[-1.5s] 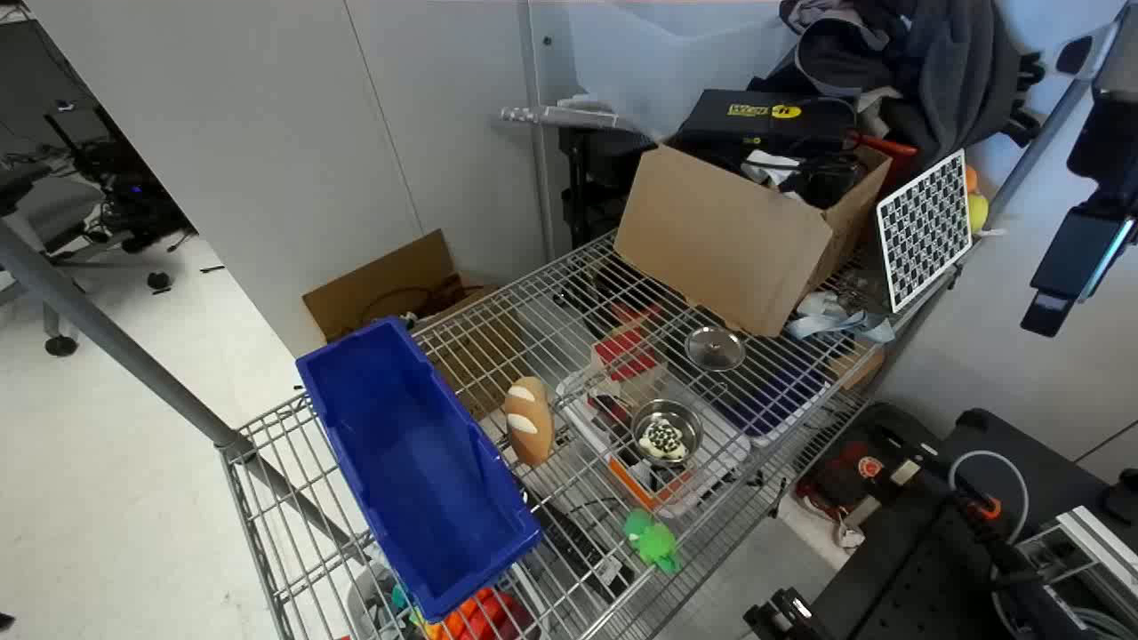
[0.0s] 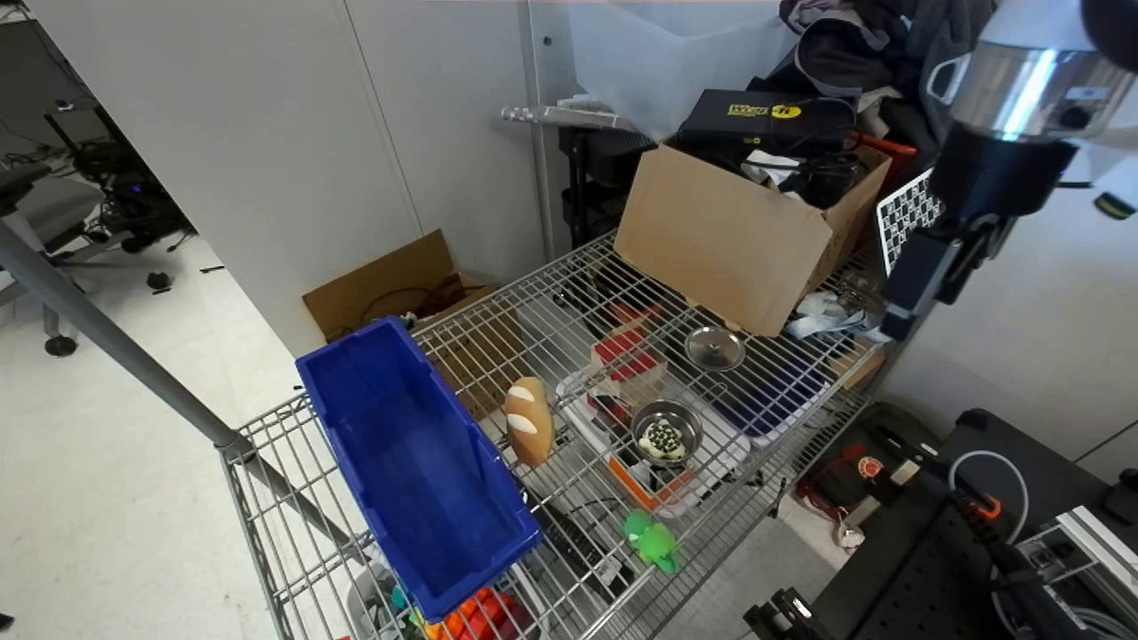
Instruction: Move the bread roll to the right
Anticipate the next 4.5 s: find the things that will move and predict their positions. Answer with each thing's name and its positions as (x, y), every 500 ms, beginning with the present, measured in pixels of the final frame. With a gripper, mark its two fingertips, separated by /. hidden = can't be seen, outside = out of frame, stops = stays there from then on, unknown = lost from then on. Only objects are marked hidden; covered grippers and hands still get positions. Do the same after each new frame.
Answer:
bread roll: (528, 420) (528, 420) (528, 420) (528, 420) (526, 418) (516, 413) (512, 340) (602, 323) (630, 330) (653, 339)
gripper: (946, 298)/(900, 332) (734, 351)/(676, 388) (640, 378)/(582, 403) (584, 388)/(526, 404) (555, 409)/(508, 419) (526, 412)/(510, 415) (519, 341)/(511, 341) (610, 319)/(603, 319) (635, 337)/(621, 337) (682, 351)/(638, 353)

